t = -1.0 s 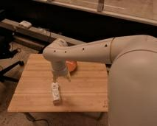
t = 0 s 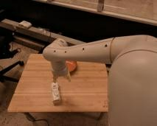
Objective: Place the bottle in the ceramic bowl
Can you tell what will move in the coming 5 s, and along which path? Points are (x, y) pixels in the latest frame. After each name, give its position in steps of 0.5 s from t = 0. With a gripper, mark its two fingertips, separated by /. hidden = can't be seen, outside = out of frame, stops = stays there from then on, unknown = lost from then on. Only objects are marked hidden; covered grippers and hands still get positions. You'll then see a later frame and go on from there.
small white bottle: (56, 94) (56, 94) (56, 94) (56, 94) (56, 94) (56, 94) (56, 94) (56, 94) (55, 94) (54, 93) (54, 88)
robot's right gripper: (55, 83)/(70, 81) (55, 83)/(70, 81) (55, 83)/(70, 81) (52, 86)/(68, 83) (48, 90)/(64, 87) (44, 95)/(59, 91) (42, 97)/(57, 92) (45, 93)/(59, 89) (46, 95)/(59, 90) (49, 94)/(58, 92) (53, 87)/(54, 86)

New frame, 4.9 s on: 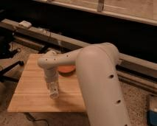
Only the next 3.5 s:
small white bottle: (54, 90) (53, 81) (56, 74) (60, 68) (62, 65) (63, 64) (65, 63) (68, 63)
robot's right gripper: (52, 89)/(54, 88) (53, 79)/(54, 79) (55, 72)/(56, 71) (58, 67)/(59, 66) (61, 64)/(63, 63) (58, 64)/(67, 63) (57, 62)/(71, 61) (57, 62)/(71, 61)

